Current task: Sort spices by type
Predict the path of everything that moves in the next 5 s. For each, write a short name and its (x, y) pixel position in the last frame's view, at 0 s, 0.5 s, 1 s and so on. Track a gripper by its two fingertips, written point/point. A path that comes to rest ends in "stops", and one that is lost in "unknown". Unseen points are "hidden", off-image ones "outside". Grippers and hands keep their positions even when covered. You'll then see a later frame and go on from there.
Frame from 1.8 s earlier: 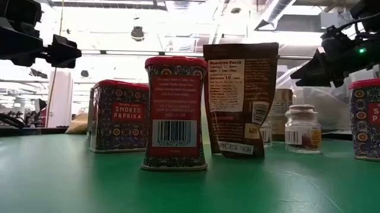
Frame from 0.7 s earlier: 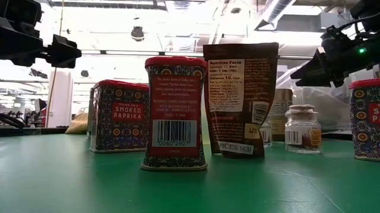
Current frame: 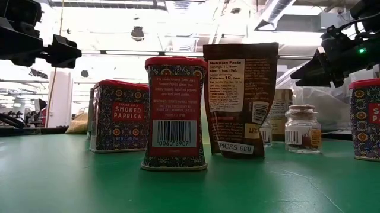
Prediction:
spice bottle with gold cap: (281, 115) (281, 115) (281, 115) (281, 115) (281, 115) (281, 115) (285, 126) (286, 128) stops
robot's left gripper: (78, 55)/(45, 49) (78, 58)/(46, 44) (79, 63)/(53, 44) (92, 65)/(79, 46) (99, 47)/(89, 28) (106, 28)/(99, 13) (109, 30)/(103, 13) (108, 32)/(102, 15) (108, 30)/(102, 12) stops
robot's right gripper: (291, 77)/(296, 84) (291, 77)/(296, 84) (287, 64)/(292, 73) (286, 50)/(285, 62) (266, 57)/(265, 62) (271, 85)/(264, 88) (277, 98)/(270, 100) (277, 96)/(280, 100) (284, 109)/(297, 107) (273, 115)/(289, 113) (279, 131)/(295, 126)

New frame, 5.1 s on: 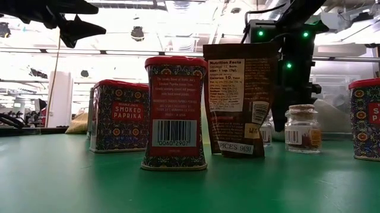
spice bottle with gold cap: (289, 128) (288, 116) (287, 104) (266, 85) (231, 62) (214, 52) (209, 53) (203, 53) (198, 53) (193, 53) (185, 46)
robot's left gripper: (106, 31)/(100, 14) (105, 33)/(99, 17) (104, 31)/(96, 15) (124, 32)/(123, 18) (152, 43)/(154, 29) (166, 47)/(171, 23) (188, 48)/(195, 23) (186, 58)/(194, 34) (187, 55)/(192, 40) (183, 63)/(187, 51) (171, 51)/(172, 41)
robot's right gripper: (279, 132)/(295, 126) (287, 134)/(298, 129) (295, 129)/(297, 125) (267, 94)/(262, 88) (230, 63)/(227, 53) (216, 51)/(215, 41) (214, 58)/(211, 47) (212, 54)/(209, 41) (208, 52)/(205, 38) (207, 38)/(204, 32) (205, 10)/(204, 22)

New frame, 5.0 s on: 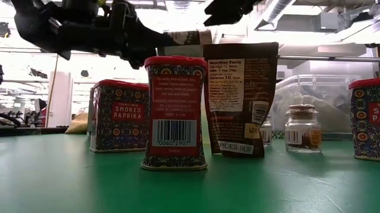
spice bottle with gold cap: (185, 46) (182, 33) (180, 21) hidden hidden hidden hidden hidden hidden hidden hidden
robot's left gripper: (171, 51)/(172, 41) (168, 38)/(170, 33) (167, 27)/(169, 23) (167, 27)/(169, 20) (163, 53)/(166, 47) (137, 41)/(139, 33) (131, 46)/(132, 37) (131, 43)/(132, 34) (125, 39)/(126, 28) (126, 53)/(129, 42) (125, 54)/(129, 43)
robot's right gripper: (205, 10)/(204, 22) (198, 4)/(196, 25) (190, 12)/(189, 31) (188, 12)/(187, 23) (194, 57)/(193, 61) (189, 100)/(189, 105) (192, 107)/(190, 112) (192, 131)/(190, 132) (202, 129)/(199, 129) (207, 109)/(198, 102) (206, 88)/(190, 76)

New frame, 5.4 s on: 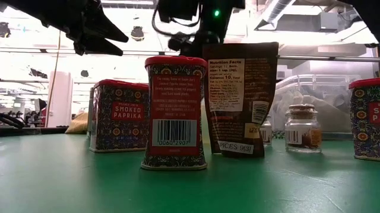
spice bottle with gold cap: hidden hidden hidden hidden (180, 56) (176, 50) (176, 47) hidden hidden hidden (266, 103)
robot's left gripper: (123, 52)/(127, 40) (119, 51)/(123, 39) (119, 54)/(123, 43) (122, 57)/(130, 50) (142, 62)/(147, 52) (156, 61)/(157, 40) (161, 65)/(164, 47) (148, 52)/(147, 32) (142, 56)/(141, 40) (135, 65)/(135, 51) (135, 62)/(134, 47)
robot's right gripper: (212, 82)/(193, 74) (219, 84)/(200, 81) (218, 85)/(199, 82) (208, 76)/(190, 70) (195, 52)/(175, 41) (191, 47)/(171, 35) (191, 45)/(170, 33) (217, 52)/(199, 41) (246, 73)/(230, 67) (270, 93)/(251, 90) (271, 116)/(258, 112)

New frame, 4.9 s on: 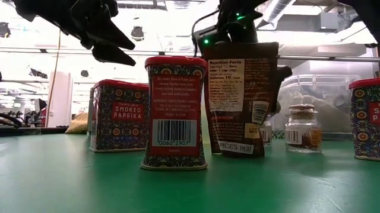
spice bottle with gold cap: (266, 103) hidden (266, 127) stops
robot's left gripper: (135, 63)/(135, 48) (131, 60)/(129, 45) (132, 57)/(130, 42) (131, 57)/(129, 42) (132, 55)/(130, 41) (132, 55)/(131, 41) (132, 55)/(131, 40) (132, 55)/(131, 40) (131, 57)/(129, 44) (129, 59)/(127, 47) (129, 59)/(125, 47)
robot's right gripper: (274, 111)/(260, 107) (270, 134)/(259, 131) (278, 137)/(268, 134) (270, 109)/(263, 109) (262, 86)/(243, 90) (271, 109)/(251, 110) (269, 132)/(252, 129) (259, 131)/(254, 130) (275, 117)/(264, 118) (309, 95)/(295, 99) (376, 55)/(343, 65)

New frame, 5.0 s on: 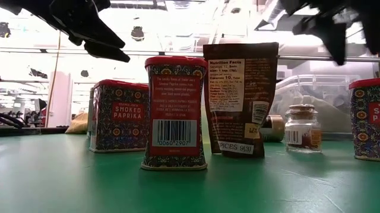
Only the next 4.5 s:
paprika tin with red lid: hidden hidden hidden (362, 121) (293, 85) (252, 64) hidden hidden hidden hidden
robot's left gripper: (129, 59)/(125, 47) (129, 59)/(125, 47) (129, 59)/(125, 47) (129, 59)/(125, 46) (133, 51)/(129, 35) (133, 55)/(129, 38) (127, 53)/(118, 32) (124, 57)/(116, 36) (121, 55)/(109, 32) (120, 57)/(109, 35)
robot's right gripper: (376, 55)/(343, 65) outside/(349, 79) outside/(338, 101) outside/(348, 116) (324, 84)/(298, 86) (238, 71)/(224, 68) (205, 89)/(192, 84) (204, 98)/(190, 94) (204, 110)/(188, 107) (205, 110)/(183, 105)

